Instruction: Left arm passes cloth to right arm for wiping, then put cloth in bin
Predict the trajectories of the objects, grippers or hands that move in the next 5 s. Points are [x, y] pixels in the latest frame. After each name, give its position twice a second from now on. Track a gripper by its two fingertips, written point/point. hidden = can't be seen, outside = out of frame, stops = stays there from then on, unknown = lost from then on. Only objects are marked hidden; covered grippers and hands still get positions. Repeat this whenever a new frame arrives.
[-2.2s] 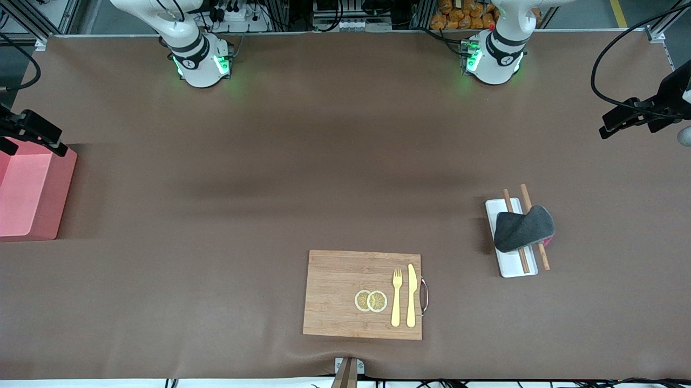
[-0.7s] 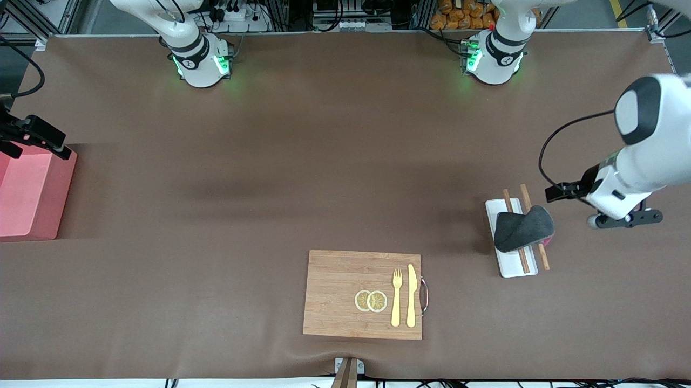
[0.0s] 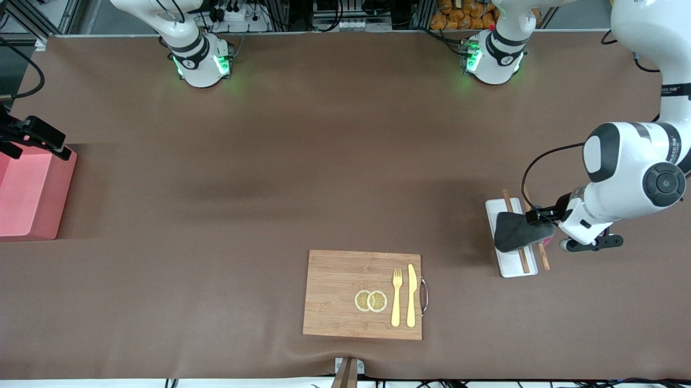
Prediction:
dark grey cloth: [524, 228] [523, 228] [522, 229] [519, 230] [506, 226] [492, 223] [419, 203] [354, 192] [308, 185] [291, 177] [291, 177]
robot's left gripper: [530, 220]/[556, 217] [527, 224]/[545, 222] [530, 224]/[540, 223] [536, 224]/[538, 224] [533, 225]/[535, 225] [499, 214]/[502, 214] [423, 193]/[425, 192] [356, 183]/[358, 181] [300, 170]/[302, 169] [292, 170]/[293, 169] [291, 173]/[292, 171]
robot's right gripper: [22, 155]/[67, 156] [23, 156]/[68, 157] [26, 157]/[70, 159] [26, 156]/[69, 158] [31, 158]/[74, 160] [43, 150]/[82, 158] [110, 141]/[138, 161] [175, 146]/[192, 175] [252, 169]/[265, 200] [276, 172]/[286, 205] [294, 175]/[300, 192]

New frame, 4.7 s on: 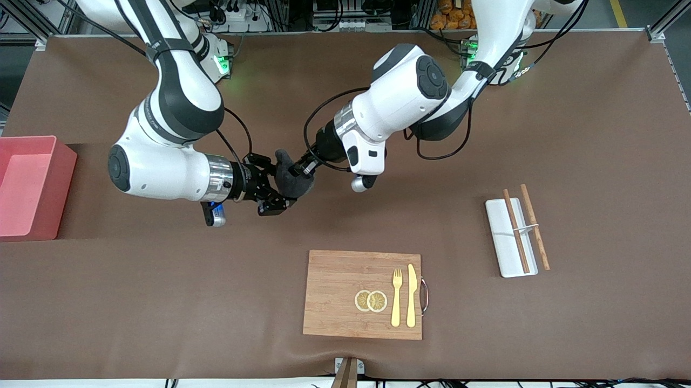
dark grey cloth: [292, 178] [291, 176] [286, 180] [258, 191] [229, 202] [191, 215] [125, 217] [143, 221] [161, 224] [178, 224] [191, 218]
robot's left gripper: [291, 172]/[293, 170] [291, 173]/[292, 171] [290, 180]/[299, 167] [344, 179]/[367, 154] [428, 174]/[457, 152] [515, 169]/[552, 154] [562, 161]/[604, 155] [581, 143]/[626, 141] [587, 142]/[633, 140] [591, 139]/[638, 136] [592, 136]/[639, 131]
robot's right gripper: [285, 174]/[294, 201] [297, 180]/[299, 186] [291, 186]/[292, 187] [258, 197]/[259, 199] [225, 214]/[226, 215] [185, 225]/[186, 226] [104, 225]/[106, 226] [92, 229]/[94, 230] [143, 234]/[144, 234] [180, 231]/[181, 232] [232, 221]/[233, 222]

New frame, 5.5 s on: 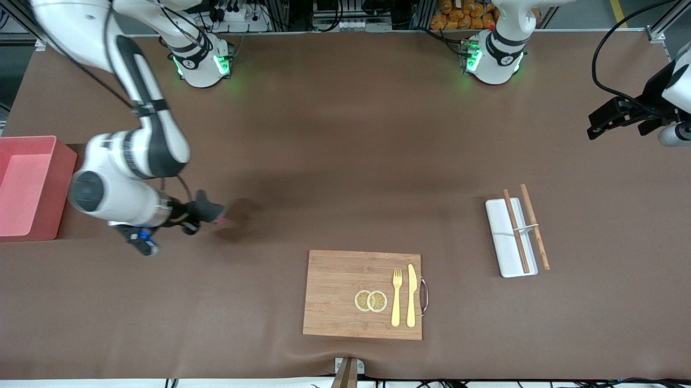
dark grey cloth: [205, 211] [109, 205] [19, 185] [10, 173] [24, 190] stops
robot's right gripper: [195, 220]/[196, 221] [106, 216]/[107, 217] [7, 190]/[8, 190] outside [6, 194]/[15, 192] outside/[16, 190] outside/[18, 187] [20, 200]/[54, 194] [56, 193]/[93, 194] [56, 167]/[97, 172] [26, 159]/[68, 164]

